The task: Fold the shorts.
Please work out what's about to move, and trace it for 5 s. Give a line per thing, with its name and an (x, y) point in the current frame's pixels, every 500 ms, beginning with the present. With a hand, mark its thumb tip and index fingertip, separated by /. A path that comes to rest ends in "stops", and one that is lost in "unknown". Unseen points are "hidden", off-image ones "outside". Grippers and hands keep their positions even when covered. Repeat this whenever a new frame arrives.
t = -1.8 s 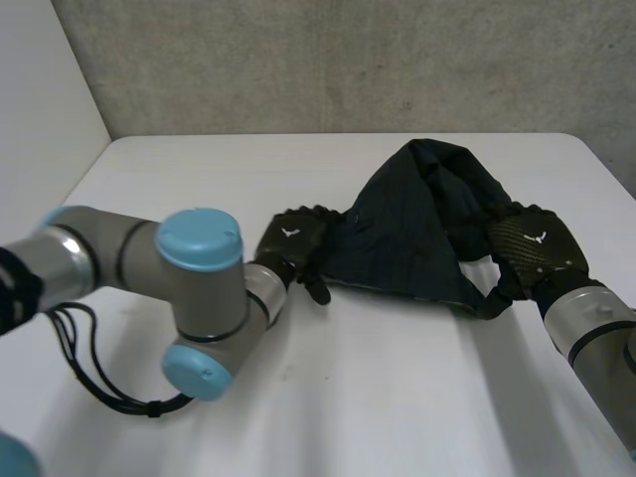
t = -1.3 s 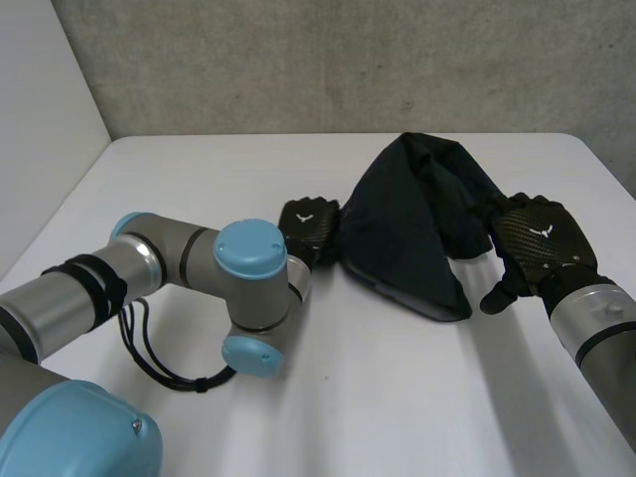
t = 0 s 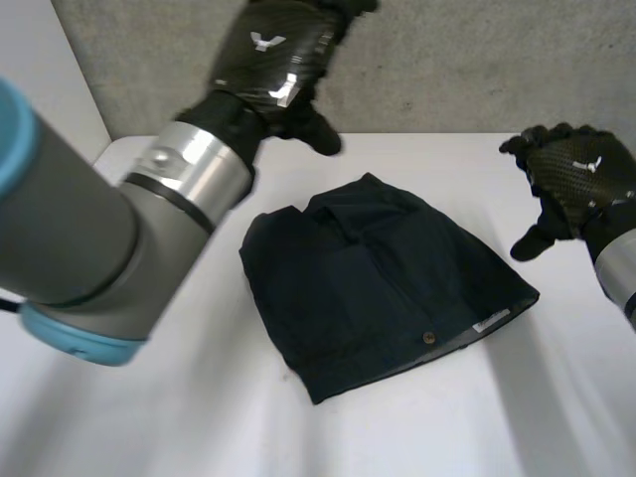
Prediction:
dark navy shorts: (369, 284) (369, 284) (369, 284) (373, 282) (382, 280) (400, 282) (425, 279) (431, 281) (419, 267) (367, 204) (364, 123)
left robot hand: (334, 148)/(376, 5) (283, 190)/(313, 71) (233, 233)/(251, 138) (207, 257)/(218, 177) (237, 257)/(250, 194) (273, 265)/(289, 221) (275, 276)/(294, 221) (300, 264)/(318, 215) (290, 217)/(300, 188) (177, 146)/(193, 113) (163, 55)/(178, 42)
right robot hand: (517, 254)/(503, 149) (451, 293)/(437, 216) (386, 332)/(372, 283) (356, 351)/(341, 317) (378, 348)/(363, 312) (409, 335)/(390, 296) (454, 282)/(427, 239) (467, 284)/(438, 243) (468, 264)/(439, 221) (458, 165)/(436, 125) (470, 68)/(451, 47)

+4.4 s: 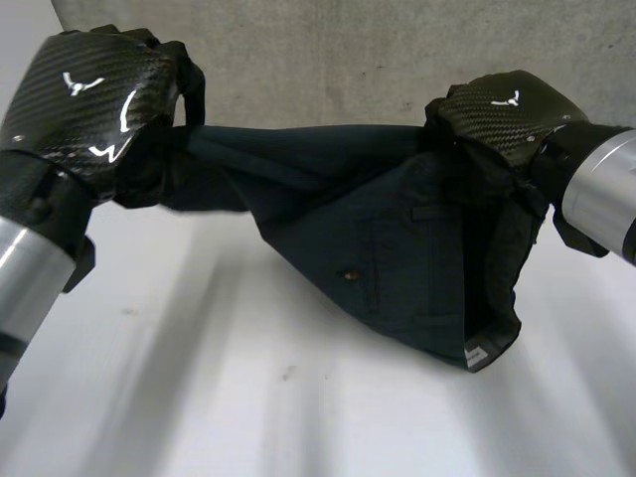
dark navy shorts: (368, 221) (365, 139) (362, 108) (360, 273) (350, 278) (345, 280) (335, 228) (333, 261) (353, 92) (325, 180) (331, 271)
left robot hand: (180, 164)/(196, 127) (166, 73)/(181, 57) (166, 46)/(182, 41) (229, 277)/(244, 243) (226, 274)/(242, 240) (225, 273)/(240, 240) (171, 208)/(188, 171) (180, 203)/(196, 170) outside (215, 223)/(228, 190) (207, 340)/(228, 287)
right robot hand: (455, 184)/(433, 141) (467, 87)/(448, 63) (475, 63)/(455, 44) (464, 326)/(429, 264) (451, 383)/(435, 313) (428, 388)/(418, 329) (481, 261)/(466, 218) (489, 210)/(473, 178) outside (446, 198)/(423, 162) (473, 341)/(440, 273)

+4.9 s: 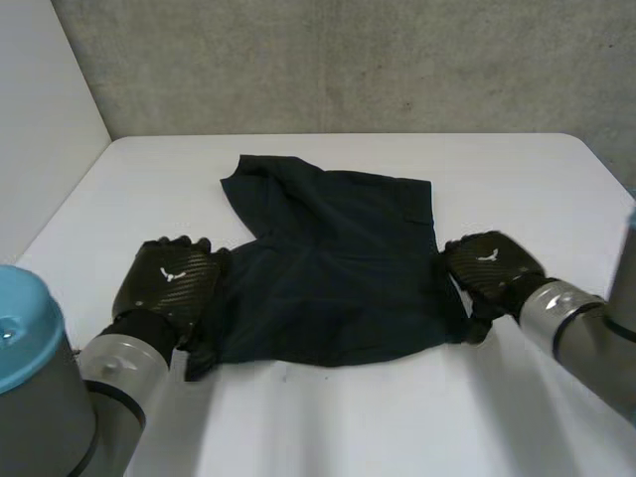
dark navy shorts: (331, 271) (331, 271) (331, 271) (328, 252) (338, 301) (338, 317) (338, 270) (333, 224) (323, 241) (304, 348) (304, 348)
left robot hand: (207, 338)/(227, 283) (208, 348)/(235, 301) (206, 344)/(229, 309) (198, 312)/(216, 283) (204, 382)/(229, 344) (192, 437)/(228, 353) (209, 284)/(231, 235) (214, 238)/(229, 205) (206, 292)/(221, 245) (187, 437)/(204, 350) (222, 245)/(251, 187)
right robot hand: (474, 338)/(439, 271) (469, 355)/(444, 279) (452, 359)/(430, 296) (452, 318)/(440, 280) (475, 356)/(450, 320) (468, 371)/(439, 335) (460, 265)/(439, 230) (444, 227)/(425, 192) (441, 275)/(418, 239) (461, 415)/(430, 378) (455, 406)/(425, 371)

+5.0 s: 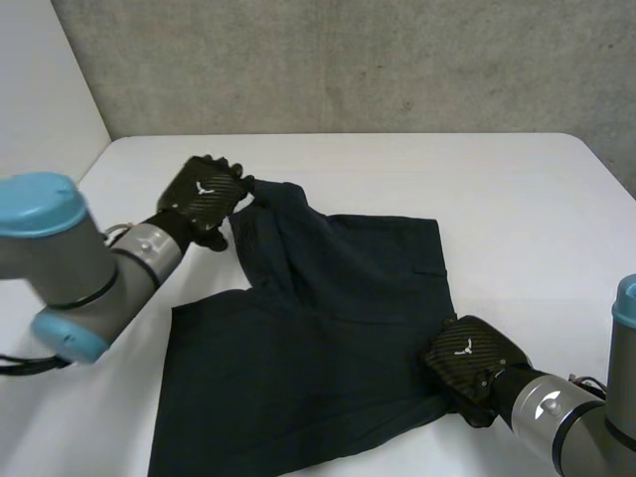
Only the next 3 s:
dark navy shorts: (304, 348) (304, 348) (302, 346) (302, 346) (297, 342) stops
left robot hand: (222, 245)/(251, 187) (248, 236)/(275, 202) (236, 256)/(251, 221) (233, 258)/(250, 225) (194, 253)/(211, 215) (171, 281)/(186, 245) (159, 303)/(173, 268)

